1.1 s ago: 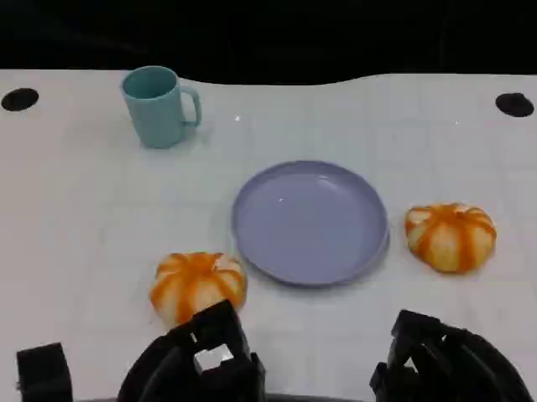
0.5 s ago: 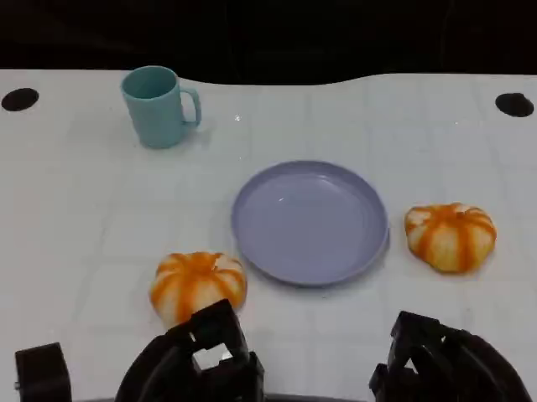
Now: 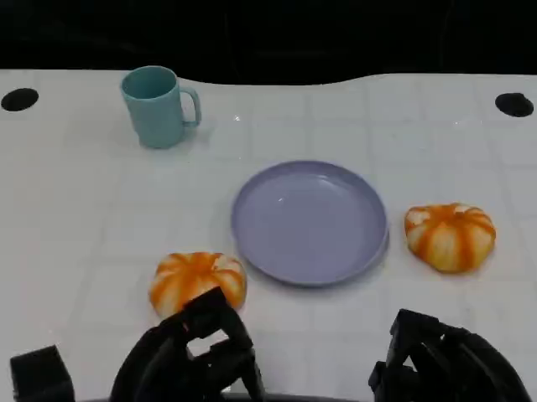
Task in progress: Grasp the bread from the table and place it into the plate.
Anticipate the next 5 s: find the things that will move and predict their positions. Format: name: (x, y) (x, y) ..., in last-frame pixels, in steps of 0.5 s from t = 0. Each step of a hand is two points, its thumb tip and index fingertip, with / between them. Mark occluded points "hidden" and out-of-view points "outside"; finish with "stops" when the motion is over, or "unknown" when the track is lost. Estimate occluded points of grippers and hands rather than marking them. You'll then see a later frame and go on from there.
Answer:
orange-striped bread bun: (198, 291) (198, 291) (198, 291) (198, 291) (198, 291) (197, 283) (196, 270) (185, 247) (193, 214) (243, 189) (282, 196)
left black robot hand: (260, 398)/(250, 345) (241, 374)/(244, 294) (222, 349)/(238, 242) (209, 336)/(232, 232) (203, 318)/(227, 243) (203, 308)/(224, 249) (210, 299)/(222, 250) (197, 281)/(205, 232) (205, 253)/(209, 209) (248, 233)/(260, 184) (285, 236)/(299, 187)

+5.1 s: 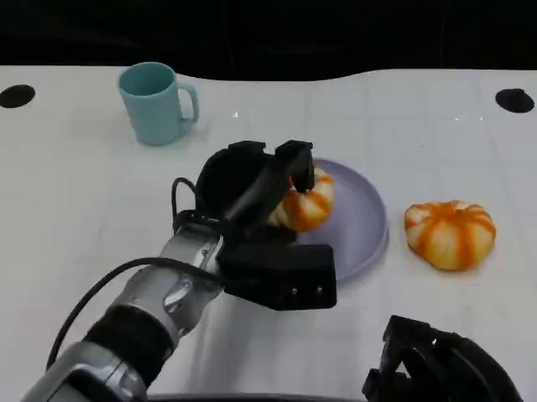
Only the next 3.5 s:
orange-striped bread bun: (290, 197) (293, 240) stops
left black robot hand: (292, 236)/(306, 188) (279, 252)/(322, 203) (281, 241)/(327, 160) (274, 288)/(299, 216) (267, 335)/(271, 272) (259, 382)/(243, 327) (254, 392)/(237, 336) (249, 400)/(232, 343)

